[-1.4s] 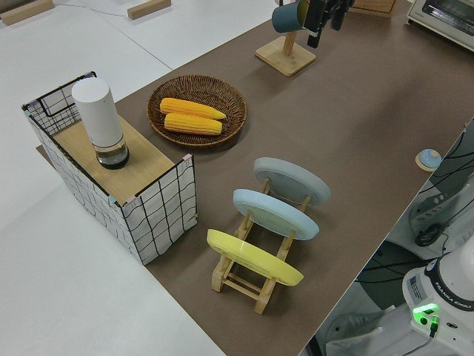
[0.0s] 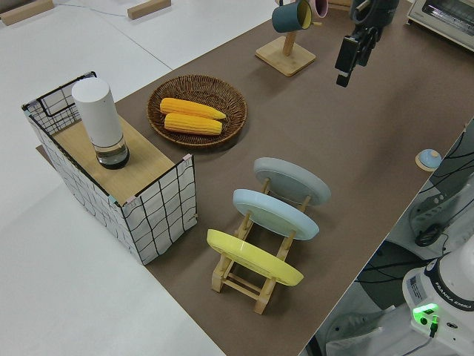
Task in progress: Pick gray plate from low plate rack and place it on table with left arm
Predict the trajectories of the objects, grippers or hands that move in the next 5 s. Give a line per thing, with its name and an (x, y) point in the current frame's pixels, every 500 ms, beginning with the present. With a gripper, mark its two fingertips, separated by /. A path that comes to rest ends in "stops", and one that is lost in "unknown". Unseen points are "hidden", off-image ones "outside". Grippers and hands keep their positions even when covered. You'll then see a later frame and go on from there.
gray plate: (292, 182) (292, 182) (292, 182) (292, 182) (292, 182) (292, 181) (292, 179) (293, 178) (298, 168) (308, 147) (319, 126)
black robot gripper: (341, 85)/(361, 65) (323, 102)/(342, 80) (306, 126)/(324, 102) (294, 148)/(311, 124) (288, 166)/(304, 144) (285, 178)/(299, 158) (285, 176)/(295, 162) (286, 173)/(291, 165) (289, 164)/(292, 160) (298, 145)/(301, 141) (307, 125)/(310, 121)

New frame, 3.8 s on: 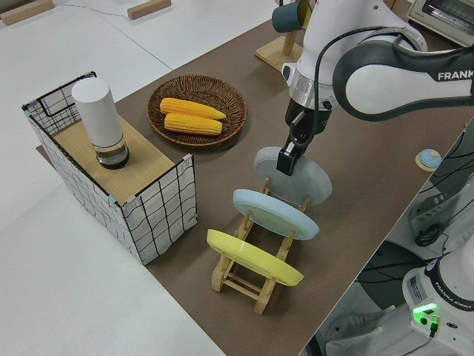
gray plate: (293, 177) (304, 156) (315, 135) (324, 118) hidden hidden hidden hidden hidden hidden (333, 148)
black robot gripper: (286, 172)/(289, 168) (295, 152)/(298, 148) (303, 133)/(306, 129) (311, 118)/(313, 115) (312, 124)/(315, 120) (313, 130)/(316, 126) (314, 138)/(317, 134) (316, 149)/(319, 145) (317, 155)/(320, 151) (315, 156)/(320, 151) (310, 160)/(324, 146)

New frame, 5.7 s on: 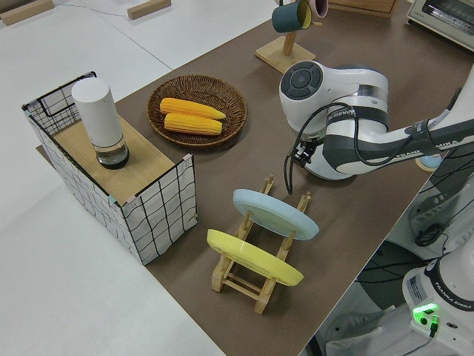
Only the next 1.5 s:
black robot gripper: (300, 164)/(326, 139) (297, 138)/(323, 115) (295, 112)/(321, 91) (293, 94)/(319, 75)

